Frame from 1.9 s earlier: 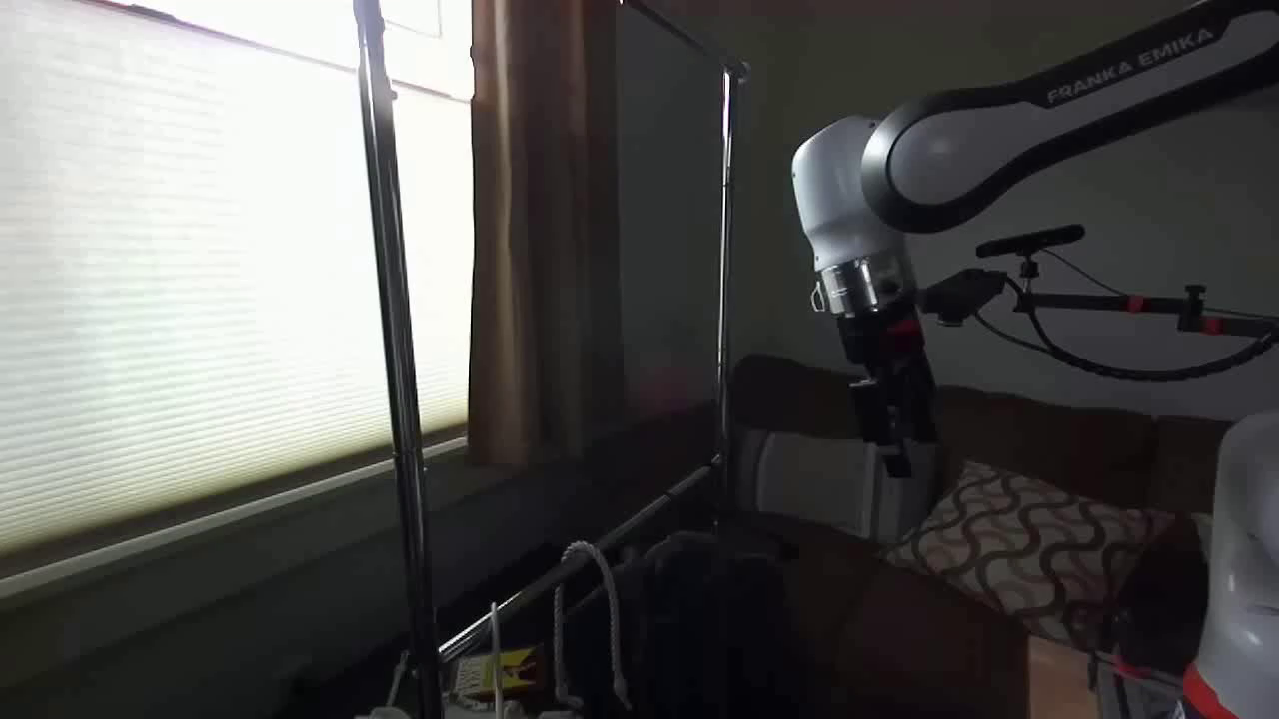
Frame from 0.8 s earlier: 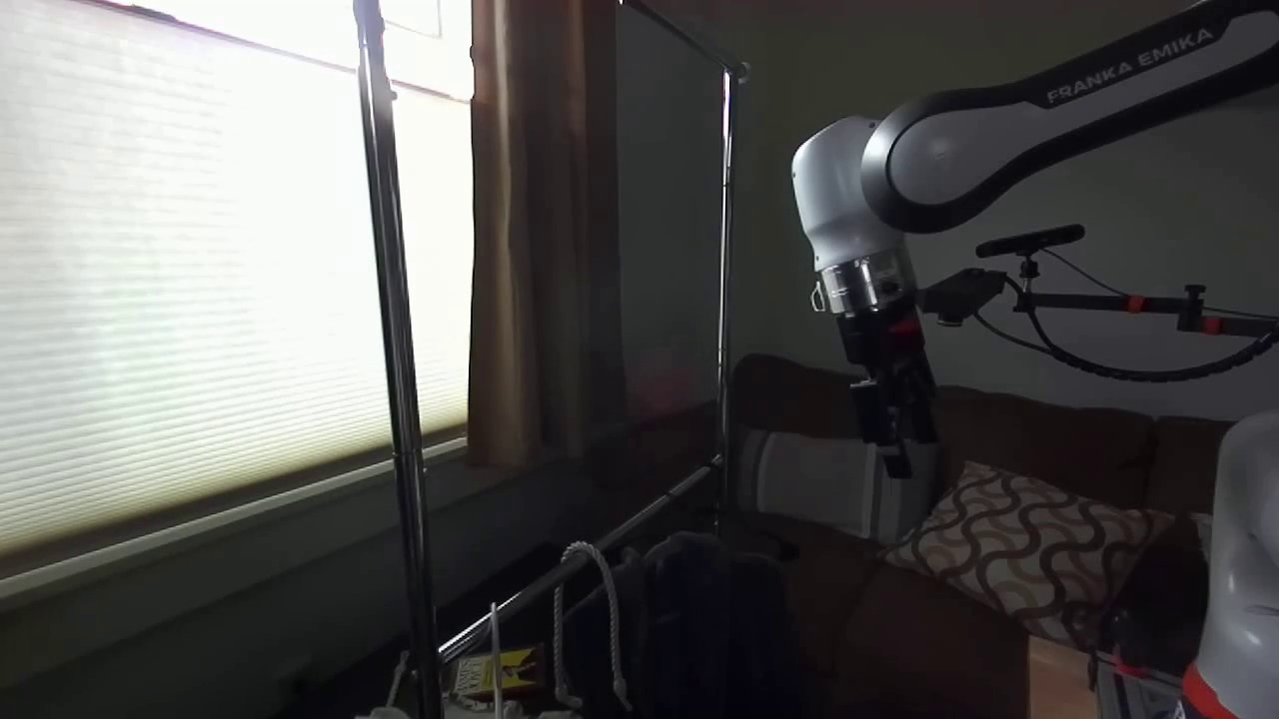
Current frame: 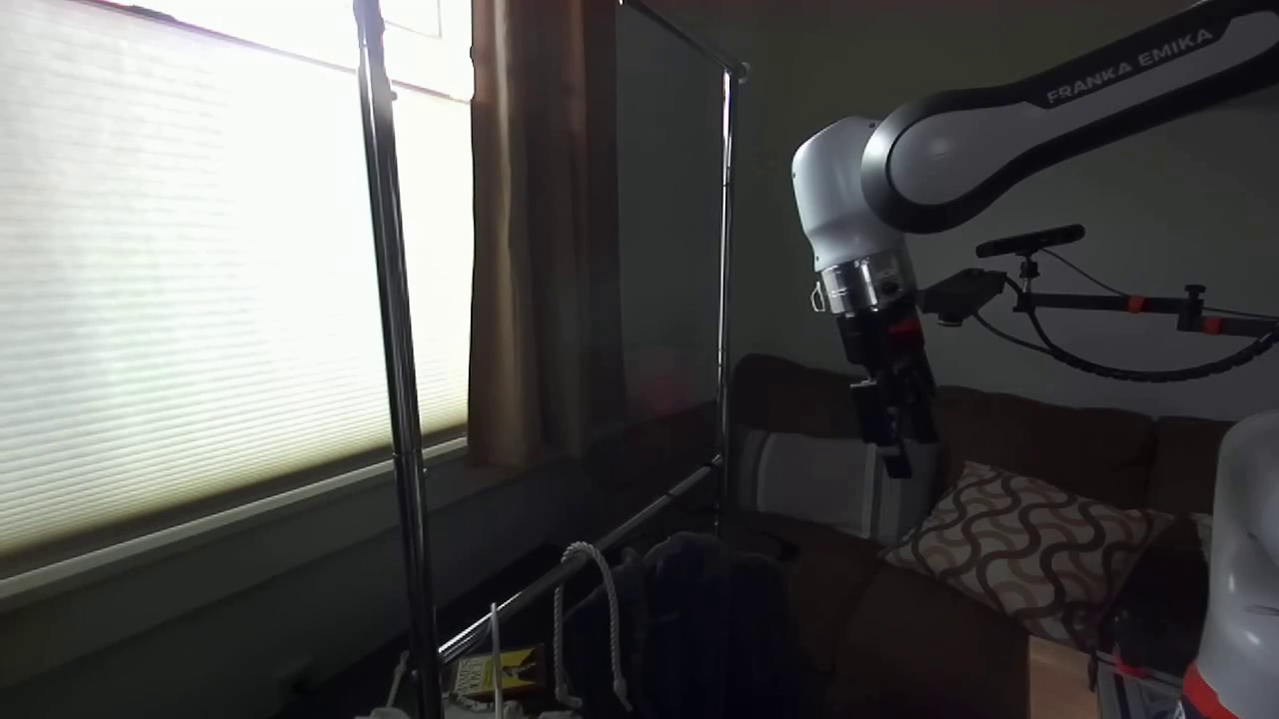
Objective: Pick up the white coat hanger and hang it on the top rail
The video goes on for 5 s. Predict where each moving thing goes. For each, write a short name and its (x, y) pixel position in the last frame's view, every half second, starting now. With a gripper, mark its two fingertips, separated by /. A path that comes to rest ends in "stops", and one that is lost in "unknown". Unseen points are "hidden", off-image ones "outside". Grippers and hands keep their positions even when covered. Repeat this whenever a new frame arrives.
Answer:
gripper: (927, 443)/(901, 475) (926, 442)/(901, 475) (886, 482)/(839, 524) (833, 542)/(766, 594) (791, 588)/(716, 630) (640, 715)/outside outside outside outside outside outside

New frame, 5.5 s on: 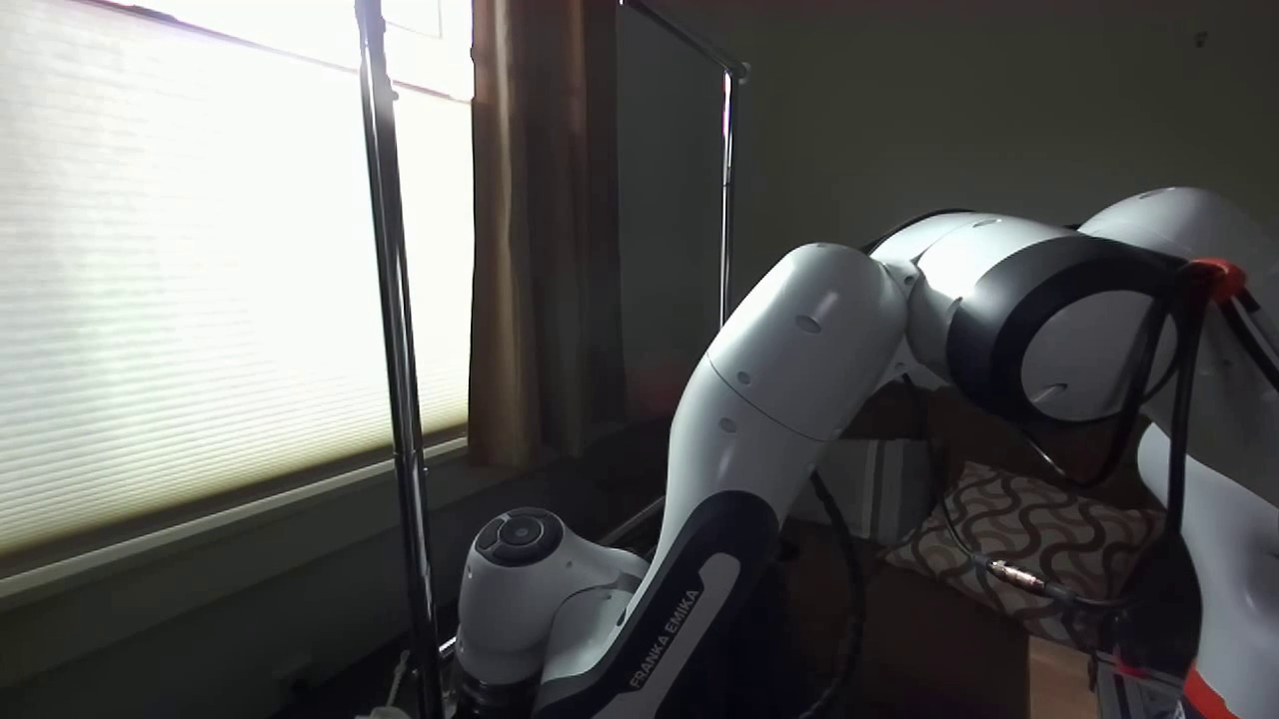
white plastic coat hanger: hidden hidden hidden (586, 683) (603, 648) (591, 578) (552, 397) (535, 220) (532, 130) (536, 36) (480, 44)
gripper: outside (500, 717)/outside outside (590, 712)/(584, 714) (639, 662)/(633, 664) (608, 620)/(603, 621) (561, 416)/(557, 416) (549, 221)/(545, 219) (557, 152)/(554, 151) (573, 40)/(570, 38) (510, 45)/(507, 43)

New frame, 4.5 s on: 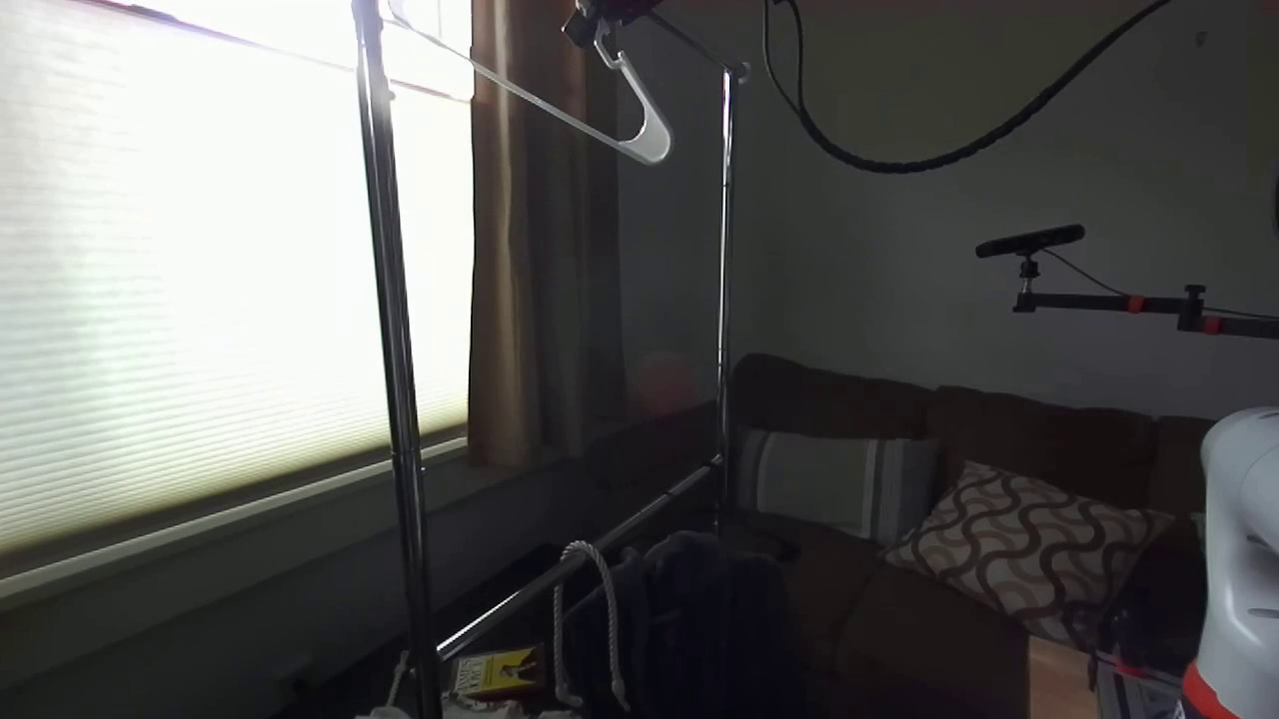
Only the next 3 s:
white plastic coat hanger: (540, 36) (483, 43) (471, 51) (467, 50) (459, 46) (467, 40) (478, 40)
gripper: (575, 44)/(573, 43) (516, 43)/(512, 41) (468, 64)/(462, 61) (492, 26)/(456, 3) outside (670, 30)/(624, 7) (784, 153)/(741, 149)

